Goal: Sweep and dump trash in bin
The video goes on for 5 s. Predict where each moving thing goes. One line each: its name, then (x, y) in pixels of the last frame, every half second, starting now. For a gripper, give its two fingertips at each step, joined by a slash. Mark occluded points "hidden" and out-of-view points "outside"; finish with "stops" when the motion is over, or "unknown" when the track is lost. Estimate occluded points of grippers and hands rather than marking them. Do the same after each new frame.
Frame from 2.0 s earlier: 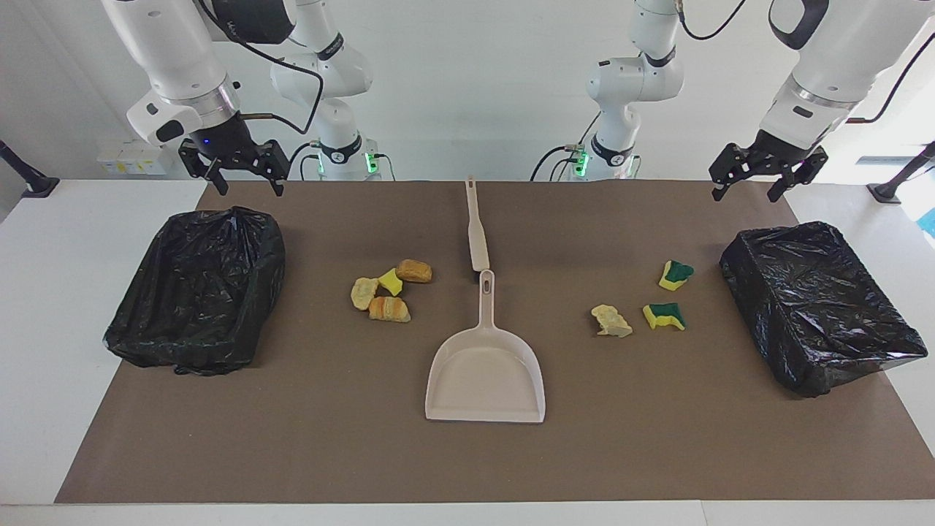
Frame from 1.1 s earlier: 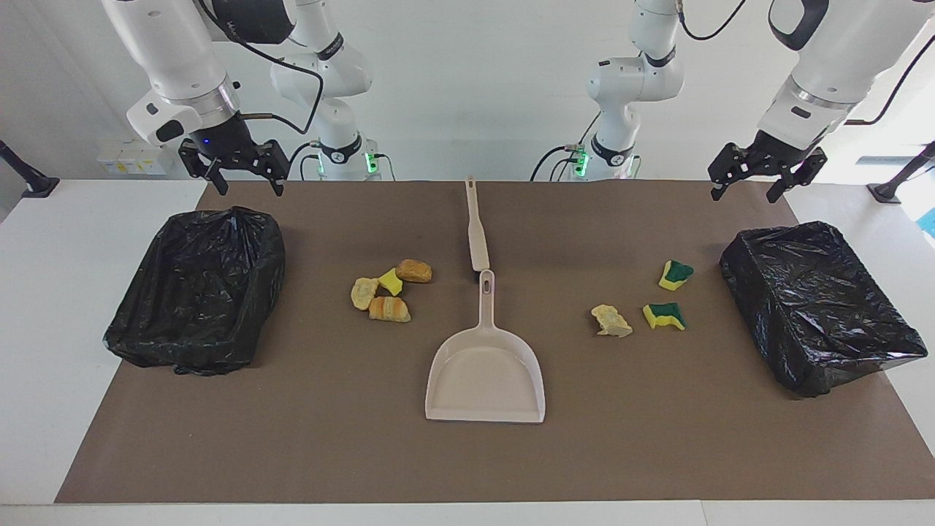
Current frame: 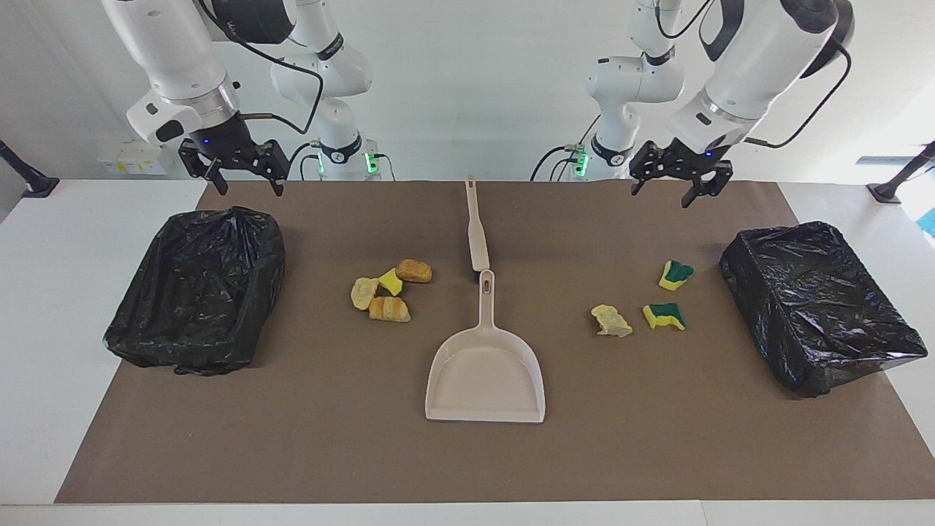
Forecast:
beige dustpan: (485, 365) (485, 365) (485, 365) (485, 365) (485, 365) (485, 365) (485, 365) (485, 365) (484, 368) (473, 350) (462, 320)
beige hand brush: (476, 229) (476, 229) (476, 229) (476, 229) (476, 229) (476, 229) hidden hidden (539, 247) (595, 269) (662, 278)
robot's left gripper: (634, 192)/(681, 203) (557, 191)/(599, 202) (501, 194)/(540, 204) (460, 205)/(495, 212) (462, 207)/(482, 210) (461, 205)/(481, 207) (469, 205)/(478, 205) (478, 202)/(488, 202) (510, 208)/(520, 207) (570, 235)/(580, 233) (641, 250)/(651, 245)
robot's right gripper: (226, 191)/(278, 193) (226, 191)/(278, 193) (229, 201)/(281, 201) (284, 261)/(333, 260) (357, 277)/(401, 280) (420, 291)/(464, 295) (465, 300)/(507, 300) (465, 303)/(501, 300) (473, 304)/(487, 303) (449, 285)/(464, 282) (396, 270)/(408, 260)

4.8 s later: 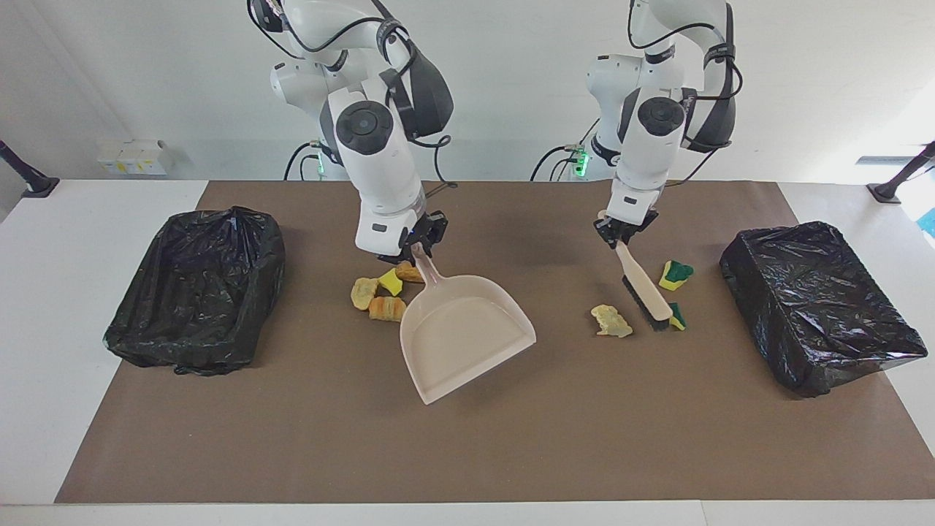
beige dustpan: (462, 327) (463, 311) (475, 302) (490, 295) stops
beige hand brush: (641, 285) (687, 270) (691, 270) (685, 274) (655, 295) (654, 299) (677, 306) (618, 316) (546, 298) (534, 282) (570, 275)
green and yellow sponge piece: (675, 273) (675, 273) (676, 276) (676, 280) (644, 303) (633, 310) (651, 318) (607, 329) (542, 312) (524, 297) (562, 291)
green and yellow sponge piece: (663, 316) (663, 316) (663, 316) (663, 316) (636, 331) (611, 345) (605, 349) (581, 352) (516, 330) (493, 316) (491, 314)
pale torn bread piece: (611, 320) (611, 320) (611, 320) (611, 320) (600, 320) (577, 315) (570, 313) (570, 313) (517, 292) (489, 284) (485, 283)
robot's left gripper: (612, 247)/(622, 243) (661, 244)/(670, 239) (670, 221)/(678, 216) (661, 237)/(670, 234) (646, 264)/(656, 263) (626, 257)/(637, 257) (658, 266)/(669, 265) (610, 283)/(621, 283) (534, 260)/(544, 260) (508, 240)/(518, 241) (552, 233)/(563, 233)
robot's right gripper: (413, 264)/(427, 257) (389, 284)/(396, 272) (427, 282)/(428, 269) (431, 284)/(433, 271) (439, 287)/(442, 275) (432, 284)/(436, 272) stops

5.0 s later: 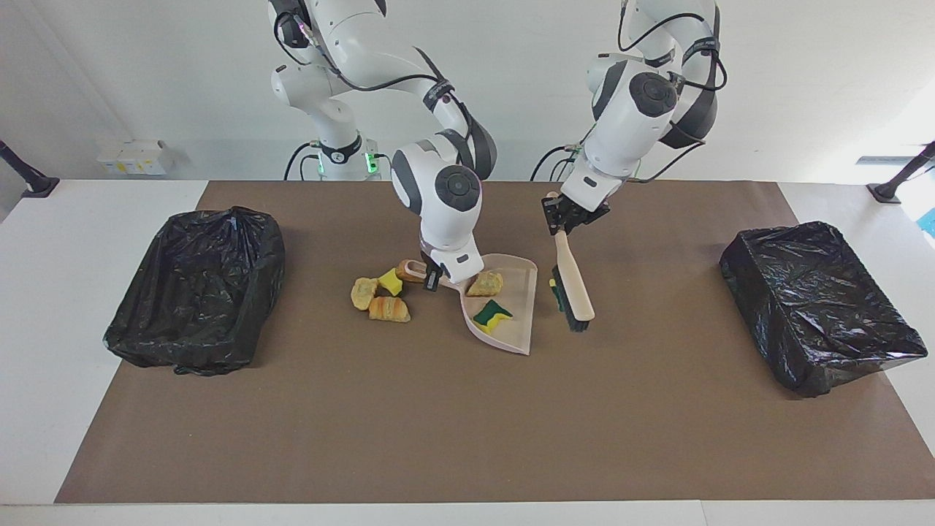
beige dustpan: (494, 300) (494, 300) (494, 300) (494, 300) (494, 300) (488, 302) (450, 299) (344, 279) (213, 251) (158, 240) (133, 235)
beige hand brush: (570, 275) (589, 279) (600, 282) (567, 278) (541, 276) (562, 281) (584, 285) (557, 272) (505, 244) (498, 237) (500, 236)
green and yellow sponge piece: (562, 291) (566, 294) (567, 295) (539, 291) (517, 288) (509, 290) (477, 287) (376, 269) (246, 242) (199, 234) (192, 244)
green and yellow sponge piece: (491, 314) (491, 314) (491, 314) (491, 314) (491, 314) (485, 318) (443, 316) (330, 297) (199, 269) (153, 259) (142, 256)
pale torn bread piece: (485, 283) (485, 283) (485, 283) (485, 283) (485, 283) (481, 286) (444, 282) (339, 261) (212, 233) (167, 225) (174, 230)
robot's left gripper: (552, 233)/(563, 233) (559, 234)/(570, 234) (586, 246)/(595, 244) (549, 245)/(558, 244) (517, 238)/(526, 238) (547, 250)/(557, 249) (566, 252)/(575, 250) (538, 241)/(548, 239) (489, 209)/(499, 209) stops
robot's right gripper: (431, 284)/(434, 272) (431, 284)/(434, 272) (431, 284)/(434, 272) (431, 284)/(434, 272) (431, 284)/(434, 272) (430, 284)/(433, 272) (389, 275)/(396, 263) (266, 246)/(277, 234) (128, 214)/(140, 202) (53, 200)/(65, 188) (39, 198)/(48, 185)

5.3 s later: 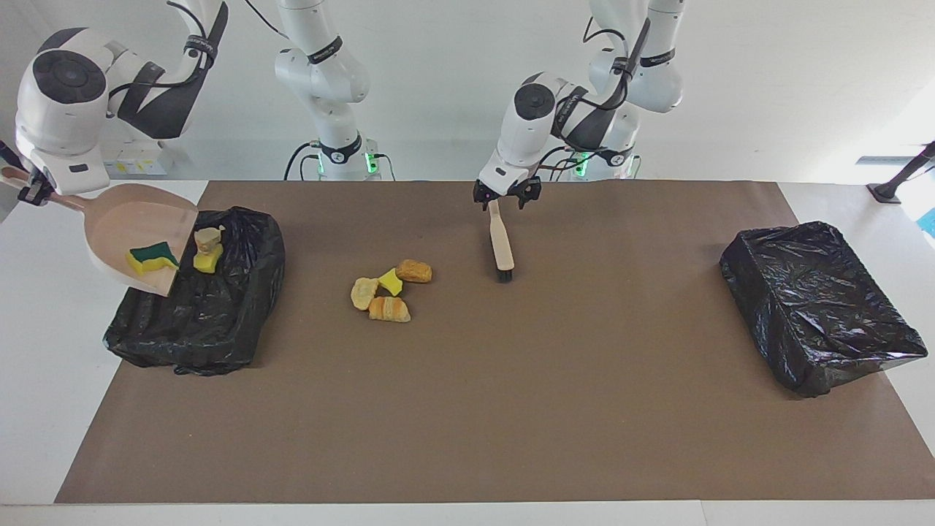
beige dustpan: (130, 234) (120, 230) (125, 229) (144, 217) (241, 242) (364, 303) (462, 359) (503, 366) stops
green and yellow sponge piece: (152, 257) (149, 256) (194, 278) (206, 283) hidden (206, 283) stops
pale torn bread piece: (207, 238) (226, 261) (226, 262) (226, 262) hidden (226, 262) stops
robot's left gripper: (484, 210)/(517, 208) (548, 240)/(587, 241) (623, 254)/(665, 258) (677, 232)/(722, 236) (703, 213)/(753, 216) stops
robot's right gripper: (39, 199)/(47, 186) (23, 194)/(31, 180) (35, 197)/(42, 183) (42, 156)/(53, 143) (178, 173)/(195, 166) (346, 224)/(362, 222) (458, 292)/(473, 291) (493, 299)/(507, 299) (496, 302)/(521, 302) (477, 237)/(520, 235) (473, 197)/(510, 195)

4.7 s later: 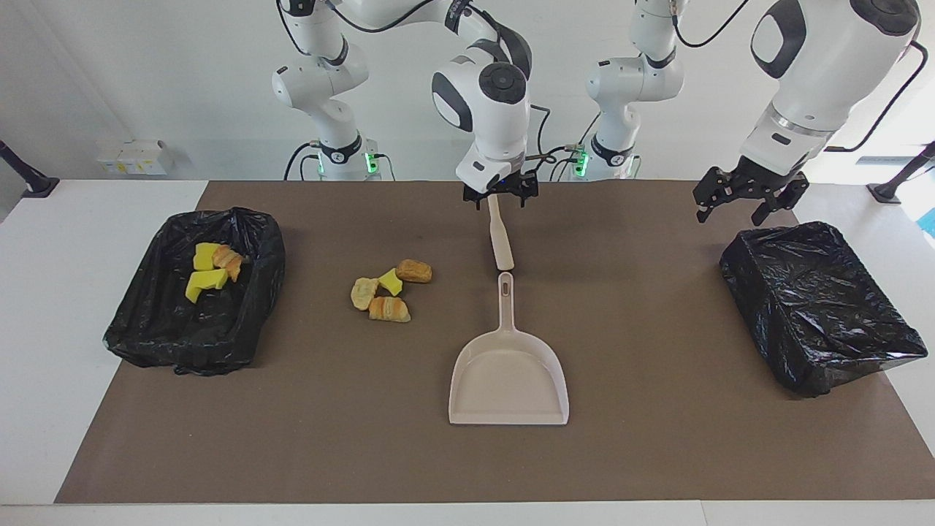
beige dustpan: (508, 368) (508, 368) (508, 368) (508, 368) (508, 368) (508, 368) (508, 368) (506, 368) (532, 361) (542, 334) (537, 300)
beige hand brush: (500, 235) (500, 235) (498, 233) (479, 230) (420, 229) (337, 258) (336, 272) (364, 272) (355, 260) (361, 246) (381, 238)
pale oval bread piece: (364, 292) (364, 292) (364, 292) (364, 292) (364, 292) (364, 292) (364, 292) (382, 288) (390, 287) stops
small yellow sponge piece: (390, 282) (390, 282) (390, 282) (390, 282) (390, 282) (390, 282) (390, 282) (405, 275) (414, 273) stops
brown bread nugget: (413, 270) (413, 270) (413, 270) (413, 270) (413, 270) (413, 270) (413, 270) (420, 268) (427, 264) stops
striped croissant piece: (389, 308) (389, 308) (389, 308) (389, 308) (389, 308) (389, 308) (389, 308) (401, 310) (408, 312) stops
robot's left gripper: (703, 219)/(754, 221) (704, 218)/(755, 220) (703, 209)/(755, 211) (630, 237)/(681, 245) (557, 280)/(603, 286) (501, 301)/(543, 305) (483, 295)/(522, 298) (498, 299)/(512, 300) (535, 299)/(549, 302) (585, 267)/(597, 275) (609, 261)/(613, 273)
robot's right gripper: (480, 208)/(520, 205) (472, 201)/(506, 198) (480, 200)/(498, 199) (482, 199)/(492, 198) (420, 181)/(431, 182) (333, 211)/(344, 213) (333, 226)/(344, 227) (359, 228)/(370, 228) (360, 220)/(371, 221) (357, 194)/(368, 194) (374, 192)/(384, 192)

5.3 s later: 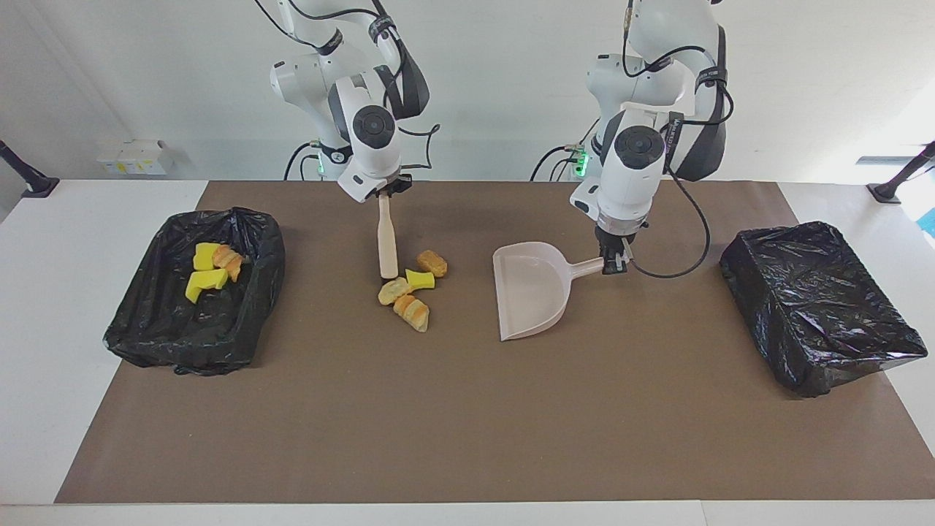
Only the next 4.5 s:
beige dustpan: (536, 288) (509, 288) (494, 286) (491, 287) (492, 293) (492, 295) (492, 294) (495, 292) (522, 290) (585, 282)
beige hand brush: (387, 238) (416, 244) (452, 243) (423, 253) (389, 288) (421, 283) (442, 256) (442, 233) (432, 226) (462, 229)
pale oval bread piece: (393, 291) (403, 295) (403, 295) (403, 295) (404, 295) (438, 292) (465, 281) (484, 266) (510, 259) (571, 248)
small yellow sponge piece: (419, 279) (440, 289) (468, 301) (472, 306) (479, 316) (481, 319) (495, 310) (513, 301) (541, 300) (606, 296)
brown bread nugget: (431, 262) (439, 262) (479, 269) (497, 276) (497, 282) (497, 285) (497, 282) (502, 279) (530, 275) (593, 269)
striped croissant piece: (412, 313) (415, 324) (415, 324) (415, 324) (416, 324) (447, 322) (471, 312) (488, 305) (515, 302) (577, 296)
robot's left gripper: (603, 261)/(606, 273) (574, 263)/(577, 273) (557, 263)/(561, 273) (557, 264)/(561, 274) (556, 264)/(561, 274) (554, 263)/(561, 273) (556, 264)/(561, 274) (557, 264)/(562, 274) (593, 262)/(599, 274) (656, 256)/(662, 269)
robot's right gripper: (379, 195)/(389, 195) (411, 201)/(421, 200) (454, 199)/(464, 198) (413, 209)/(423, 207) (351, 252)/(362, 250) (402, 243)/(412, 240) (441, 221)/(451, 218) (428, 190)/(439, 187) (420, 178)/(431, 177) (459, 182)/(470, 182)

